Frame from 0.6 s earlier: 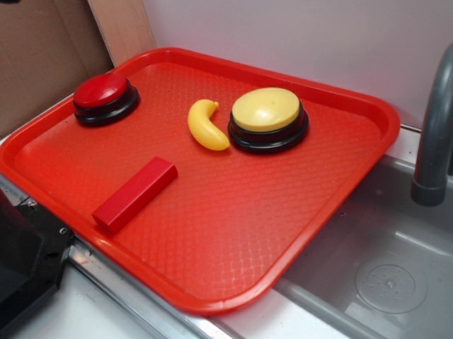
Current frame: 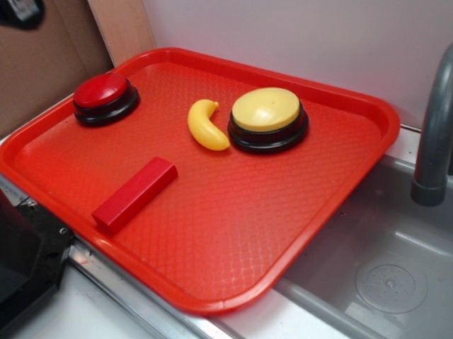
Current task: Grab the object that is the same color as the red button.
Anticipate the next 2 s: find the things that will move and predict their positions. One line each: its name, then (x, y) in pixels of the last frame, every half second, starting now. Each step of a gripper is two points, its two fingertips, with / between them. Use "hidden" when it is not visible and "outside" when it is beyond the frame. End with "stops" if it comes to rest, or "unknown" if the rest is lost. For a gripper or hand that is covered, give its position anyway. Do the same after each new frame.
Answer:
black robot gripper: (0, 7)/(28, 26) (61, 115)/(111, 139) (98, 183)/(144, 202) (110, 189)/(152, 206) (118, 193)/(157, 208)

